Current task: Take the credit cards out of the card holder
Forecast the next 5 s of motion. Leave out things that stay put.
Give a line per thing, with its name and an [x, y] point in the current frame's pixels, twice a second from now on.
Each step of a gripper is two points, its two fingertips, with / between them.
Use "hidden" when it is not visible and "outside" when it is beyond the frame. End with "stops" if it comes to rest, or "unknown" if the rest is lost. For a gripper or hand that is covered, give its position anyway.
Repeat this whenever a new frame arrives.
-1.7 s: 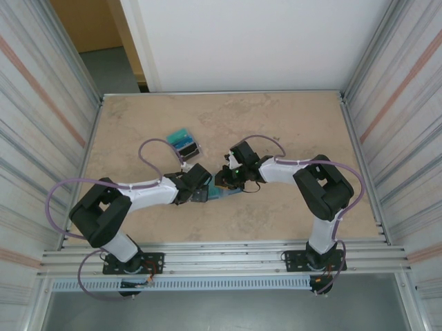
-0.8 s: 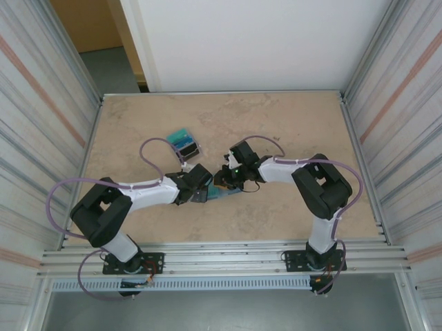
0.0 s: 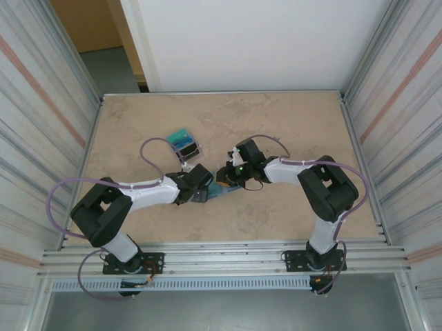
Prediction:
teal credit card: [215, 184] [215, 183] [217, 183] [220, 179] [224, 171] [217, 156] [209, 148] [207, 145] [198, 139] hidden [178, 126]
robot's left gripper: [178, 188]/[201, 190] [178, 188]/[201, 190] [178, 188]/[201, 190] [177, 188]/[201, 190] [177, 178]/[202, 178] [187, 160]/[204, 156] [200, 150]/[208, 146] [205, 144]/[206, 143] [197, 137]/[197, 137] [185, 123]/[185, 123] [177, 123]/[177, 123]
robot's right gripper: [215, 180]/[217, 181] [216, 178]/[218, 179] [221, 179]/[221, 180] [225, 178]/[226, 179] [230, 171]/[230, 171] [224, 152]/[225, 153] [217, 146]/[217, 146] [215, 146]/[215, 146] [219, 150]/[225, 155] [229, 157]/[244, 162] [233, 159]/[252, 164]

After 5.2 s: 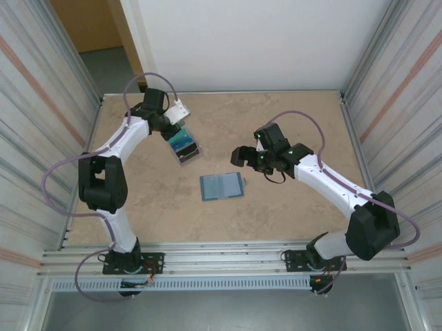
robot's left gripper: [176, 125]/[176, 125] [178, 130]/[178, 130] [179, 132]/[179, 133] [177, 128]/[178, 131] [162, 111]/[177, 123] [149, 144]/[175, 147] [138, 165]/[163, 162] [138, 166]/[164, 163] [139, 167]/[164, 163] [140, 166]/[165, 163] [142, 164]/[168, 161]
robot's right gripper: [234, 159]/[253, 165] [234, 159]/[254, 164] [234, 158]/[254, 164] [231, 160]/[251, 165] [218, 174]/[231, 172] [209, 192]/[221, 187] [205, 193]/[219, 186] [203, 195]/[218, 188] [206, 195]/[217, 189] [213, 190]/[218, 187] [222, 183]/[228, 180]

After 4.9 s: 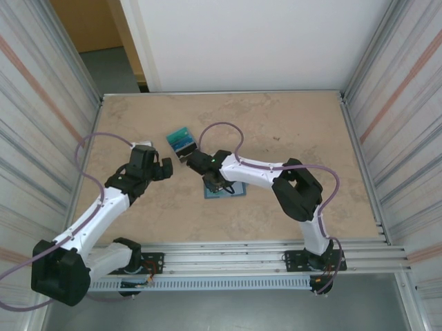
robot's left gripper: [140, 165]/[165, 161] [157, 164]/[183, 167] [169, 173]/[194, 177] [177, 183]/[201, 186] [179, 186]/[203, 189] stops
robot's right gripper: [218, 184]/[225, 181] [232, 186]/[239, 184] [234, 181]/[241, 179] [234, 176]/[241, 175] [224, 181]/[230, 181] [220, 183]/[226, 184] [220, 186]/[226, 186] [219, 186]/[223, 186] [218, 186]/[221, 187] [215, 184]/[218, 185] [214, 186]/[218, 188]

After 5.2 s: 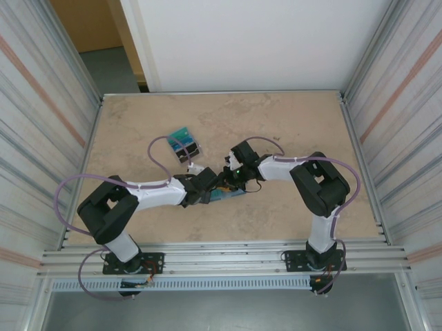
teal credit card: [215, 188] [216, 187] [217, 186] [218, 185] [217, 185] [217, 184] [217, 184] [217, 184] [221, 178] [227, 171] [229, 163]
robot's left gripper: [180, 186]/[203, 190] [179, 186]/[203, 190] [180, 186]/[203, 189] [181, 184]/[205, 187] [185, 181]/[209, 183] [183, 185]/[207, 186] [182, 186]/[206, 188] [182, 186]/[206, 188] [182, 186]/[206, 188] [182, 184]/[206, 185] [187, 164]/[210, 161]
robot's right gripper: [215, 186]/[218, 188] [217, 183]/[220, 184] [218, 181]/[220, 183] [219, 182]/[220, 182] [219, 181]/[221, 182] [219, 182]/[219, 182] [223, 181]/[223, 182] [218, 187]/[218, 187] [223, 185]/[223, 185] [228, 182]/[228, 182] [235, 164]/[235, 164]

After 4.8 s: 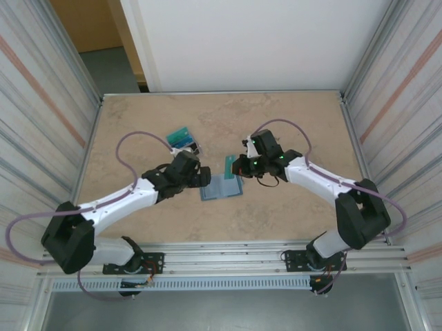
teal credit card: [230, 167] [228, 158] [225, 148] [225, 146] [215, 146] [199, 135] [189, 127] [180, 127] [181, 127] stops
robot's left gripper: [182, 173]/[206, 171] [203, 153]/[219, 152] [220, 145]/[224, 145] [223, 143]/[223, 143] [215, 146]/[215, 146] [193, 139]/[194, 139] [188, 126]/[188, 127] [178, 124]/[178, 124] stops
robot's right gripper: [232, 170]/[232, 170] [229, 157]/[229, 157] [226, 152]/[226, 152] [226, 151]/[227, 152] [221, 160]/[227, 161] [217, 164]/[228, 165] [216, 173]/[232, 173] [215, 180]/[231, 179] stops

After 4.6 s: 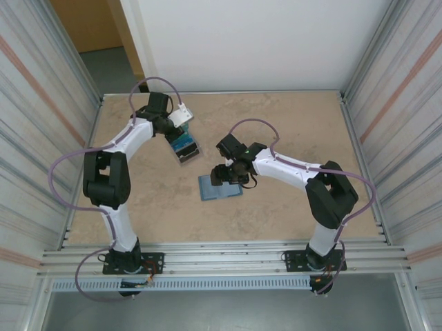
robot's left gripper: [180, 128]/[180, 128] [180, 126]/[180, 126] [180, 131]/[180, 132] [177, 130]/[180, 134] [171, 116]/[178, 124] [141, 127]/[167, 133] [129, 156]/[155, 152] [133, 159]/[158, 152] stops
robot's right gripper: [215, 182]/[232, 181] [216, 182]/[233, 181] [217, 182]/[234, 181] [217, 182]/[234, 181] [216, 185]/[230, 183] [214, 189]/[228, 185] [205, 189]/[217, 184] [203, 193]/[217, 187] [203, 194]/[215, 189] [208, 194]/[213, 192] [213, 192]/[220, 189]

